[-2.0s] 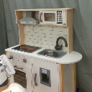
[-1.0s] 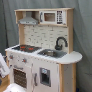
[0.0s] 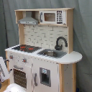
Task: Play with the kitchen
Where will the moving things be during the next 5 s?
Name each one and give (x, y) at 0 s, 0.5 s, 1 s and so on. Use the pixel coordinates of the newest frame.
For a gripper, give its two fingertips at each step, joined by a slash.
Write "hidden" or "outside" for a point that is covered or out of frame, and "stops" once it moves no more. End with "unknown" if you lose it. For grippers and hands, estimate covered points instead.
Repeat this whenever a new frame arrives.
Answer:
white oven door with window and gray handle: (20, 78) (20, 78) (20, 78) (20, 78) (20, 78) (20, 78) (20, 78) (20, 79) (19, 79) (16, 80) (14, 80)
gripper: (8, 60)/(12, 68) (9, 60)/(12, 68) (11, 61)/(13, 69) (15, 63)/(16, 71) (16, 64)/(17, 71) (19, 64)/(20, 72) (21, 63)/(22, 71) (21, 66)/(22, 69) (19, 68)/(19, 68) (16, 69)/(16, 69) (13, 70)/(13, 70)

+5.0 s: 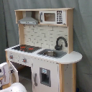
white oven door with window and gray handle: (14, 80) (12, 80) (10, 80) (9, 80) (7, 80) (7, 80) (8, 80) (9, 80) (10, 80) (10, 80) (11, 80)
gripper: (13, 70)/(13, 70) (11, 70)/(11, 70) (9, 70)/(9, 70) (7, 71)/(7, 71) (5, 71)/(5, 71) (5, 71)/(5, 71) (4, 67)/(5, 75) outside/(0, 74) outside outside outside

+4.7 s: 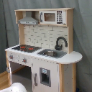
white oven door with window and gray handle: (10, 80) (11, 80) (11, 80) (11, 80) (11, 80) (12, 80) stops
gripper: outside outside outside outside outside outside outside outside outside (4, 40)/(3, 46) (7, 45)/(6, 50)

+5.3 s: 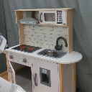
gripper: (9, 48)/(8, 53) (12, 52)/(11, 56) (15, 55)/(15, 58) (17, 57)/(17, 60) (17, 59)/(17, 59) (17, 61)/(17, 61) (19, 65)/(19, 65) (21, 71)/(21, 71) (22, 75)/(22, 75) (22, 77)/(22, 77) (20, 78)/(20, 78)

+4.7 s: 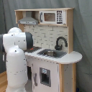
white oven door with window and gray handle: hidden hidden hidden (9, 80) (8, 80) (6, 80) (5, 80) (2, 80) (1, 79) (1, 79) hidden
gripper: (22, 77)/(22, 77) (19, 78)/(19, 78) (16, 78)/(16, 78) (13, 78)/(13, 78) (10, 79)/(10, 79) (8, 80)/(8, 80) (4, 80)/(4, 80) (1, 77)/outside (5, 75)/(1, 81) (8, 73)/(4, 78) (8, 70)/(5, 75)

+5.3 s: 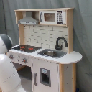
gripper: (8, 68)/(5, 73) (8, 64)/(5, 70) (8, 61)/(4, 67) (7, 58)/(4, 64) (6, 55)/(4, 61) (3, 53)/(3, 59) outside outside outside outside outside

